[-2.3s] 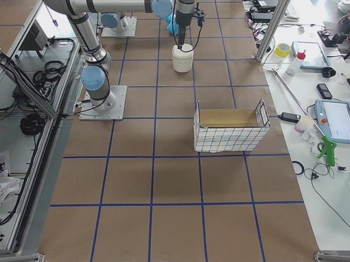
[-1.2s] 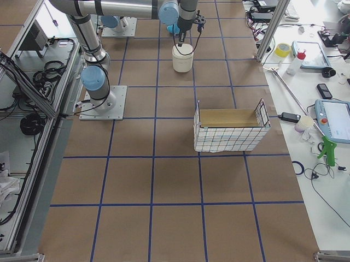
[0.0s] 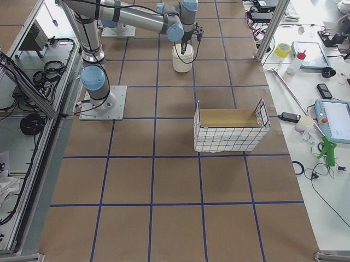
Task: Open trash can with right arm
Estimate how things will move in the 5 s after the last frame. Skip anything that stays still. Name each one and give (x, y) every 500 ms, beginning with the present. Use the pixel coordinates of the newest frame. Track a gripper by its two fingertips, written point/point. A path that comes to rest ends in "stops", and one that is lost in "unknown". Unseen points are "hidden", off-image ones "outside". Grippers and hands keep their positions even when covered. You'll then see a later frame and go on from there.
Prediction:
white trash can lid: (183, 48) (183, 48) (183, 48) (183, 48) (183, 48) (183, 48) (183, 48) (183, 44) (183, 41) stops
black robot gripper: (183, 54)/(183, 53) (183, 54)/(183, 52) (184, 52)/(184, 51) (187, 50)/(187, 49) (188, 48)/(188, 47) (185, 49)/(185, 48) (183, 50)/(183, 49) stops

